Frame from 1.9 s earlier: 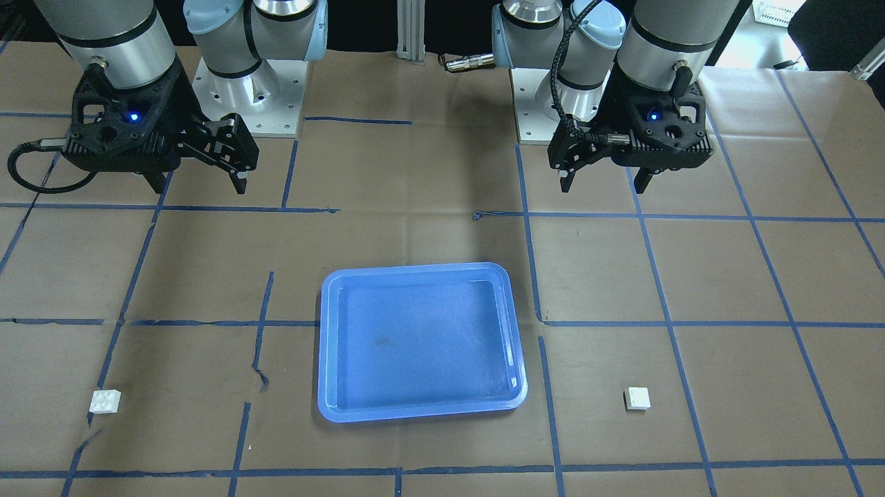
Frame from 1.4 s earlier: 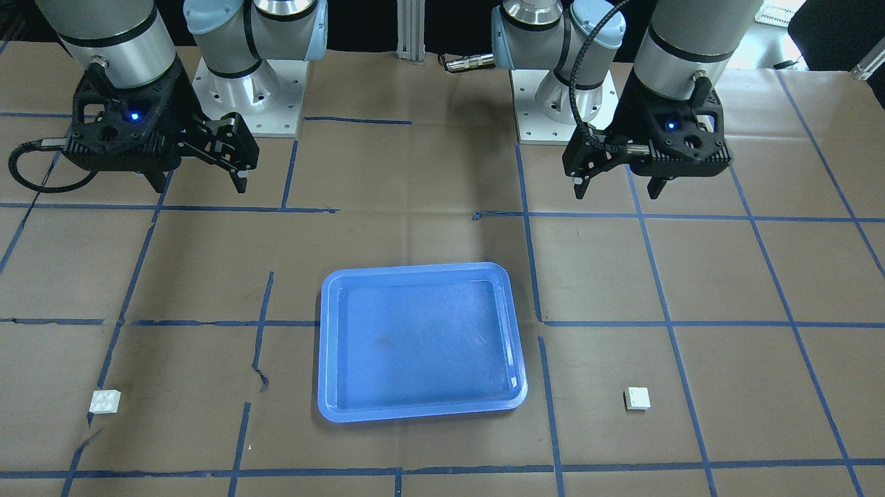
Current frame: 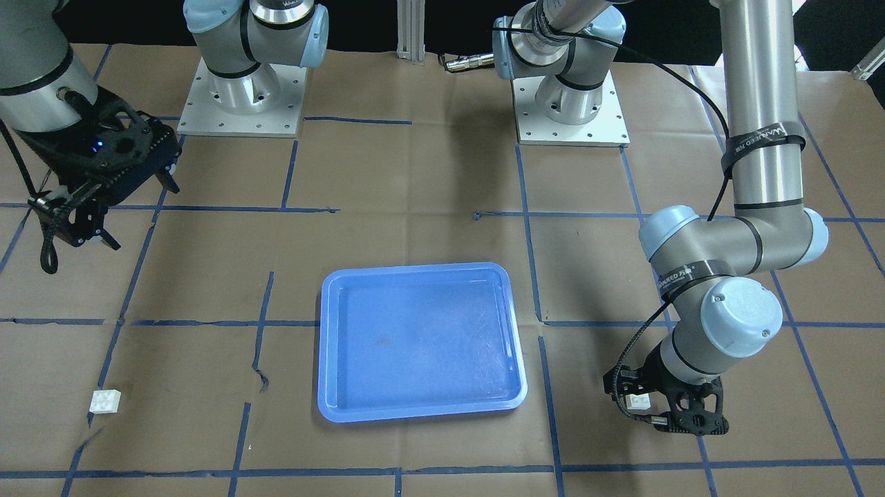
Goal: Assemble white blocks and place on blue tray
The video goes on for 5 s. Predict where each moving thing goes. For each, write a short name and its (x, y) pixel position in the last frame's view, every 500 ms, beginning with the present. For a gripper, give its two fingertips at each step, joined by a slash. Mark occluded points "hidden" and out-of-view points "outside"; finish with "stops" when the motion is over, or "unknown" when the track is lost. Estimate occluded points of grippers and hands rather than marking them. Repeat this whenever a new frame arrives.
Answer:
small white block: (637, 399) (629, 398) (621, 396) (613, 395) (553, 373) (486, 348) (427, 326) stops
small white block: (105, 402) (105, 402) (105, 402) (105, 402) (105, 402) (105, 402) (105, 401) (107, 391) (109, 382) (112, 372) (227, 346)
robot's left gripper: (668, 399)/(615, 396) (653, 399)/(615, 395) (649, 401)/(623, 399) (638, 399)/(617, 389) (501, 368)/(491, 350) (441, 335)/(437, 318) (431, 331)/(428, 314) (426, 338)/(423, 316) (425, 336)/(419, 289) (495, 255)/(474, 206) (587, 202)/(530, 169)
robot's right gripper: (172, 192)/(117, 243) (91, 227)/(64, 289) (62, 288)/(34, 348) (77, 346)/(51, 403) (95, 369)/(73, 423) (117, 372)/(98, 426) (120, 383)/(107, 420) (117, 392)/(109, 415) (103, 394)/(94, 416) (126, 364)/(118, 387) (235, 324)/(232, 346)

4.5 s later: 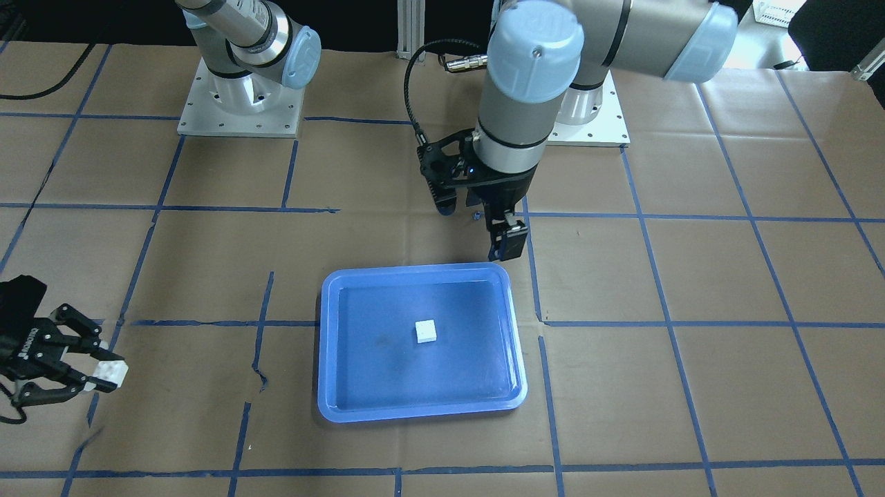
small white block: (111, 373) (226, 346) (327, 331) (389, 344) (400, 340) (405, 335) (411, 331) stops
robot's left gripper: (494, 256)/(473, 207) (586, 202)/(530, 169) (644, 193)/(575, 185) (653, 194)/(584, 194) (657, 195)/(587, 195) (663, 199)/(594, 200) stops
robot's right gripper: (125, 364)/(117, 387) (234, 324)/(231, 346) (347, 320)/(345, 343) (402, 337)/(399, 357) (404, 332)/(402, 352) (412, 327)/(410, 346) (417, 324)/(415, 343) (419, 320)/(417, 339) stops

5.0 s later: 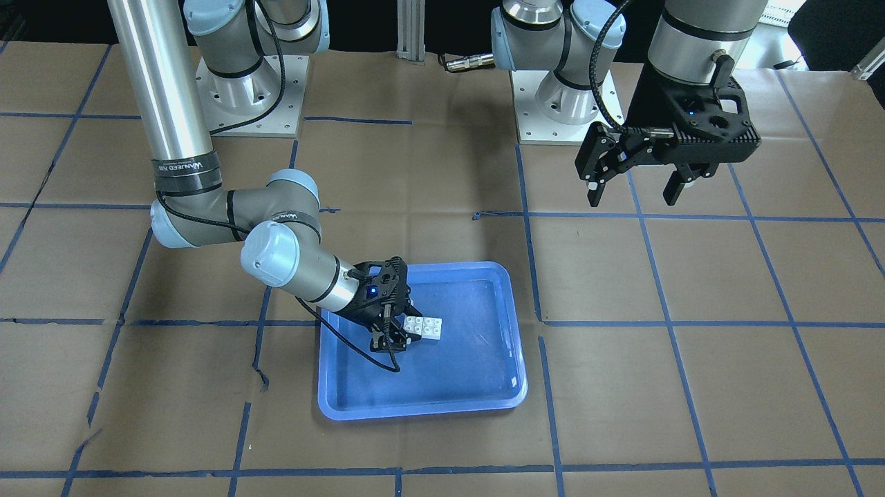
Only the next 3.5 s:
robot's right gripper: (420, 317)/(418, 338) (420, 315)/(418, 340) (409, 309)/(403, 352) (377, 298)/(351, 344) (345, 275)/(297, 307) (294, 233)/(231, 245) (251, 192)/(178, 197) (242, 186)/(168, 190)

